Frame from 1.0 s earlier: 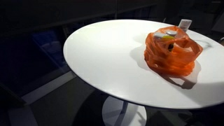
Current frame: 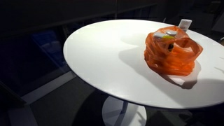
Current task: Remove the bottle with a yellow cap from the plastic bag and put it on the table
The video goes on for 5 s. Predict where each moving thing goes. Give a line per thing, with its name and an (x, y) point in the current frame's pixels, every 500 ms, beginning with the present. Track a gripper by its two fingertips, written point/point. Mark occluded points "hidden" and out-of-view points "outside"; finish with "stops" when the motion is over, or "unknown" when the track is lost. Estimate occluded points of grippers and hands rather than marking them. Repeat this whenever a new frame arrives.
dark bottle with yellow cap: (166, 50) (166, 50) (166, 50) (166, 50) (166, 50) (166, 50) (166, 50) (166, 50) (166, 50) (165, 45) (167, 25)
orange plastic bag: (172, 52) (172, 52) (172, 52) (172, 52) (172, 52) (172, 52) (172, 52) (172, 52) (171, 53) (172, 51) (169, 48)
black robot gripper: outside outside outside (189, 21)/(186, 15) (188, 24)/(184, 17) (183, 32)/(179, 23) (180, 37)/(173, 31) (178, 41)/(171, 35) (174, 42)/(169, 37) (172, 37)/(168, 32) outside

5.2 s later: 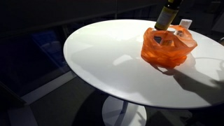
dark bottle with yellow cap: (167, 14) (168, 1) (175, 1) (175, 8) (170, 16) (166, 25) (165, 30) (165, 32) stops
black robot gripper: outside outside outside outside (175, 9)/(173, 6) (174, 14)/(171, 11) (174, 15)/(171, 12) (176, 9)/(174, 6) (178, 4)/(175, 1) outside outside

